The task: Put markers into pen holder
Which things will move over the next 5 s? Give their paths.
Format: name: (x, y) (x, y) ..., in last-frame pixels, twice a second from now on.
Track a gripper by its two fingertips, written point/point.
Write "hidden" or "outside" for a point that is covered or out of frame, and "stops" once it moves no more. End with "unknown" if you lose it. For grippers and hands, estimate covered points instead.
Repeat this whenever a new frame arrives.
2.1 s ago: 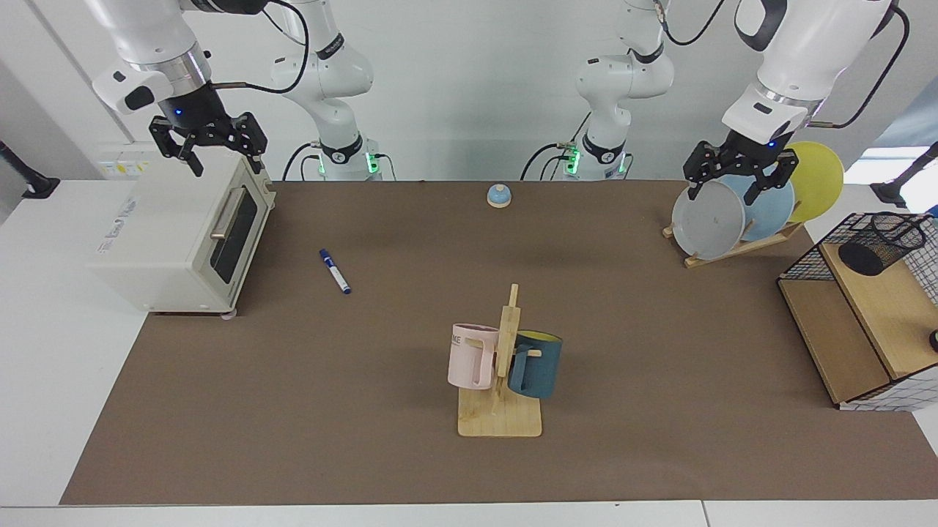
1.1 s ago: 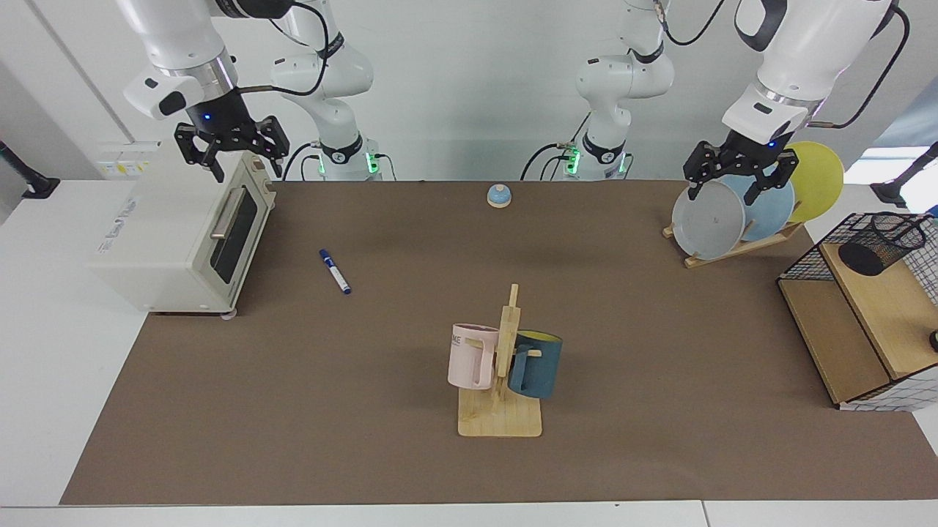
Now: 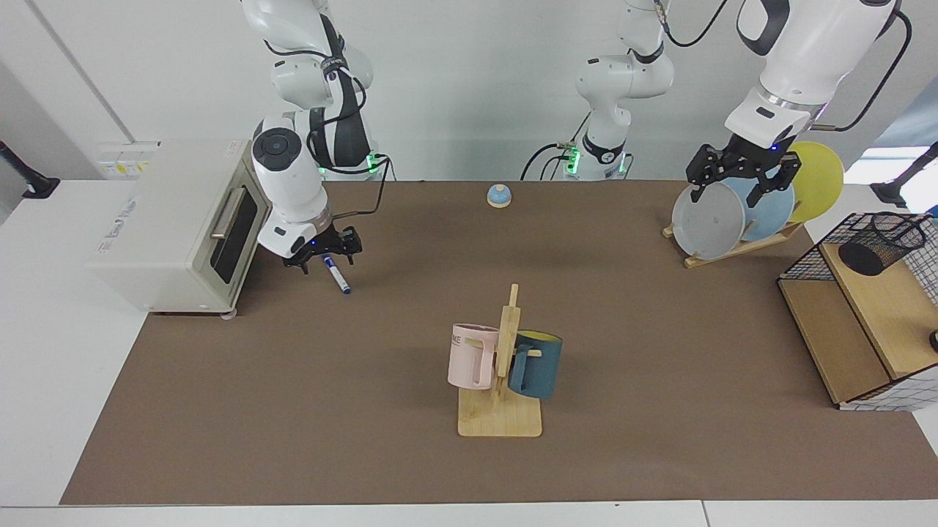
blue and white marker: (336, 271) (336, 271) (336, 271) (339, 272) (357, 268) (406, 266) (446, 256) (487, 227) (512, 205) stops
robot's left gripper: (696, 200)/(748, 204) (687, 195)/(740, 212) (687, 191)/(731, 219) (691, 188)/(727, 222) (687, 185)/(721, 219) (671, 184)/(704, 218) (606, 182)/(634, 217) (566, 195)/(585, 230) (554, 183)/(566, 219) (532, 171)/(543, 205) (532, 189)/(534, 196)
robot's right gripper: (309, 271)/(350, 262) (318, 278)/(356, 270) (327, 285)/(363, 277) (334, 287)/(350, 283) (355, 281)/(361, 282) (390, 279)/(394, 283) (428, 267)/(430, 273) (487, 227)/(489, 233) (494, 216)/(496, 222) stops

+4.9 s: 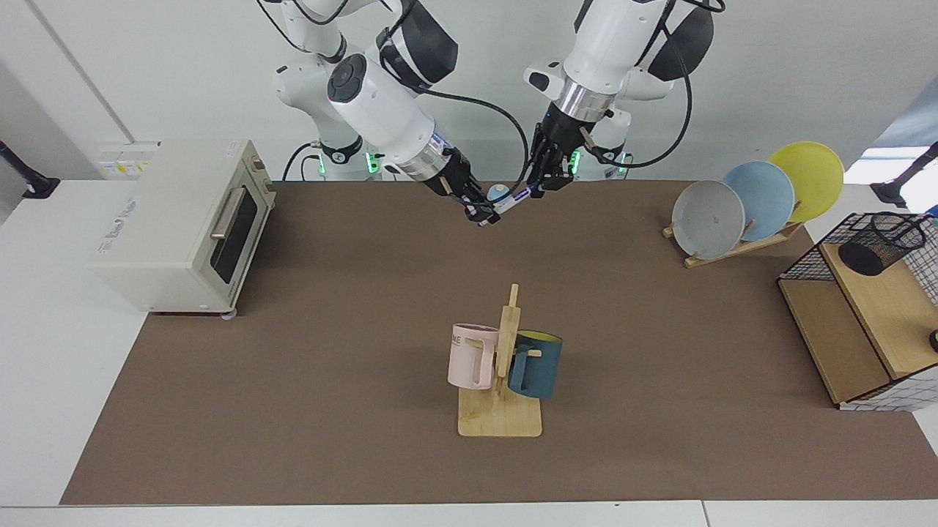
blue and white marker: (511, 202) (513, 199) (531, 206) (684, 224) (817, 200) (913, 188) (933, 185) (928, 187) (921, 188) (922, 191) (922, 205)
robot's left gripper: (530, 185)/(534, 197) (529, 188)/(531, 195) (580, 196)/(586, 203) (694, 203)/(703, 208) (838, 175)/(848, 181) outside outside outside outside outside outside
robot's right gripper: (494, 214)/(496, 220) (488, 208)/(495, 224) (425, 212)/(453, 232) (308, 235)/(356, 241) (229, 213)/(282, 210) (225, 207)/(278, 204) stops

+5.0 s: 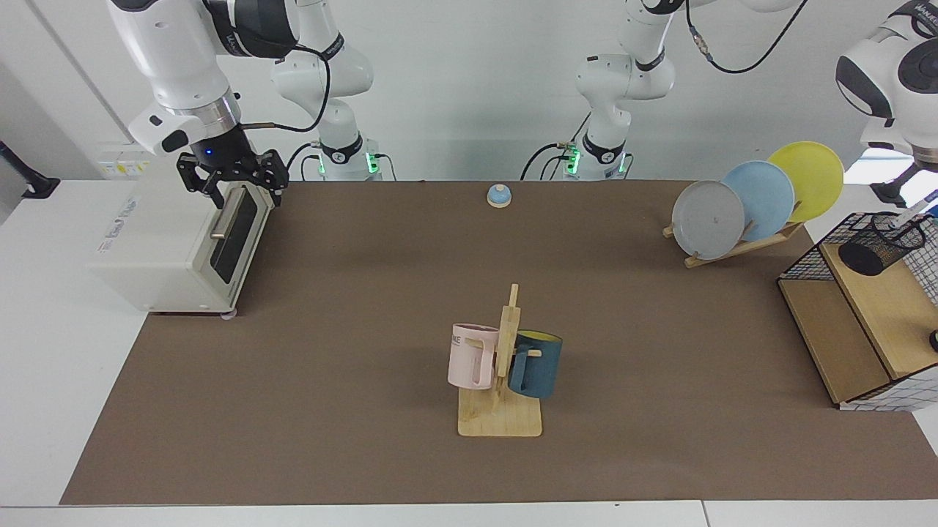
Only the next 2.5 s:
blue and white marker: (922, 205) (911, 221) (898, 239) stops
robot's left gripper: outside outside (930, 193)/outside (864, 220)/(910, 254) (724, 235)/(770, 263) (700, 227)/(751, 236)

